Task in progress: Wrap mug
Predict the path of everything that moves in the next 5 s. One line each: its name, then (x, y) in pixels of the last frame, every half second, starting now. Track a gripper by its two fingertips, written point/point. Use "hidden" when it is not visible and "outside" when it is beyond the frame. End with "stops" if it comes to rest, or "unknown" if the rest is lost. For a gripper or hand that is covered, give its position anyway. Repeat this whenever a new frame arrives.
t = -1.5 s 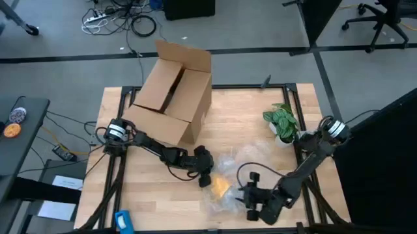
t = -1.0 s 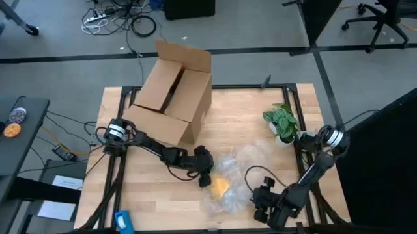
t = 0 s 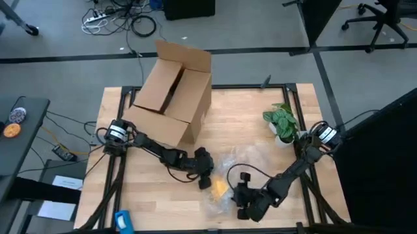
orange mug: (219, 188) (219, 186) (218, 185) (218, 185) (218, 187) (218, 188) (218, 189) (218, 185) (216, 180) (214, 175) (213, 175)
cardboard box: (172, 97) (172, 97) (172, 97) (172, 97) (172, 97) (172, 97) (172, 97) (172, 97) (172, 95) (172, 93) (162, 94)
left gripper: (214, 174)/(214, 172) (213, 173)/(213, 170) (212, 171)/(212, 169) (212, 171)/(212, 168) (212, 171)/(212, 168) (213, 171)/(213, 168) (214, 170)/(214, 168) (213, 170)/(213, 168) (210, 168)/(210, 166) (205, 166)/(206, 164) (197, 162)/(197, 159)
right gripper: (231, 198)/(233, 191) (227, 197)/(230, 189) (223, 195)/(227, 187) (223, 198)/(227, 190) (227, 203)/(229, 198) (227, 205)/(229, 202) (231, 209)/(234, 200) (223, 202)/(227, 191) (216, 190)/(218, 180) (209, 177)/(208, 168) (207, 170)/(205, 163)

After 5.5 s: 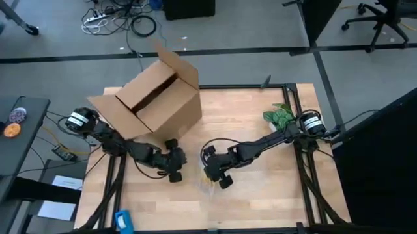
left gripper: (186, 164)/(185, 159) (195, 177)/(194, 170) (192, 174)/(189, 167) (190, 178)/(189, 171) (190, 184)/(190, 178) (192, 187)/(193, 181) (196, 184)/(195, 178) (204, 180)/(203, 175) (209, 179)/(208, 175) (213, 179)/(212, 176) (213, 179)/(212, 176)
right gripper: (205, 173)/(203, 168) (198, 175)/(197, 171) (199, 174)/(198, 170) (200, 177)/(199, 174) (202, 182)/(200, 178) (206, 183)/(205, 179) (203, 184)/(202, 180) (203, 184)/(201, 180) (208, 183)/(206, 178) (214, 184)/(213, 179) (218, 199)/(219, 192)

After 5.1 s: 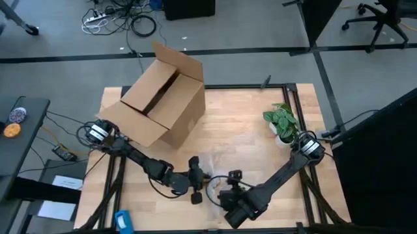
left gripper: (212, 179)/(212, 177) (212, 180)/(211, 177) (208, 182)/(208, 179) (206, 183)/(205, 180) (206, 183)/(206, 179) (211, 182)/(210, 178) (212, 183)/(210, 177) (202, 183)/(201, 178) (204, 182)/(203, 177) (208, 181)/(207, 175) (209, 180)/(208, 175)
right gripper: (217, 203)/(218, 196) (207, 196)/(205, 189) (202, 187)/(200, 182) (201, 185)/(199, 181) (201, 185)/(200, 181) (203, 185)/(202, 181) (207, 188)/(206, 184) (203, 182)/(201, 178) (201, 181)/(200, 177) stops

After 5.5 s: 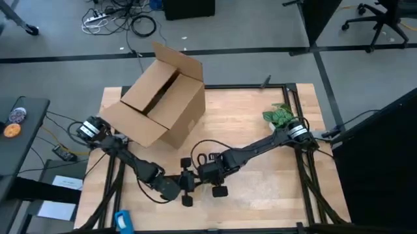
left gripper: (210, 179)/(209, 175) (213, 180)/(212, 176) (214, 180)/(214, 176) (210, 184)/(211, 179) (209, 187)/(210, 180) (210, 185)/(211, 178) (210, 186)/(210, 179) (206, 191)/(206, 185) (202, 196)/(202, 191) (203, 193)/(203, 188) (209, 186)/(209, 181)

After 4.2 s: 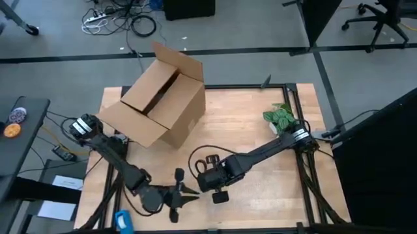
left gripper: (200, 198)/(200, 193) (206, 190)/(206, 185) (212, 183)/(212, 178) (215, 179)/(215, 173) (215, 179)/(215, 173) (214, 179)/(214, 174) (215, 178)/(215, 173) (217, 176)/(216, 172) stops
right gripper: (201, 183)/(199, 179) (200, 180)/(199, 176) (200, 177)/(199, 173) (202, 177)/(201, 173) (205, 178)/(204, 174) (204, 174)/(204, 170) (206, 175)/(206, 171) (205, 175)/(204, 171) (206, 179)/(205, 175) (204, 173)/(203, 169) (203, 169)/(202, 165)

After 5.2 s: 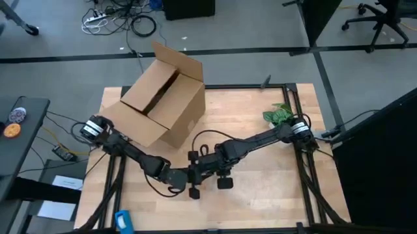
orange mug: (223, 171) (223, 168) (223, 165) (225, 164) (226, 164) (226, 164) (227, 164) hidden hidden (231, 165) (227, 162)
right gripper: (204, 168)/(203, 164) (204, 164)/(204, 161) (202, 162)/(202, 158) (203, 163)/(203, 159) (206, 162)/(207, 158) (208, 161)/(209, 157) (210, 160)/(211, 156) (210, 164)/(210, 160) (209, 168)/(210, 164) (215, 176)/(216, 173) (211, 164)/(211, 160)

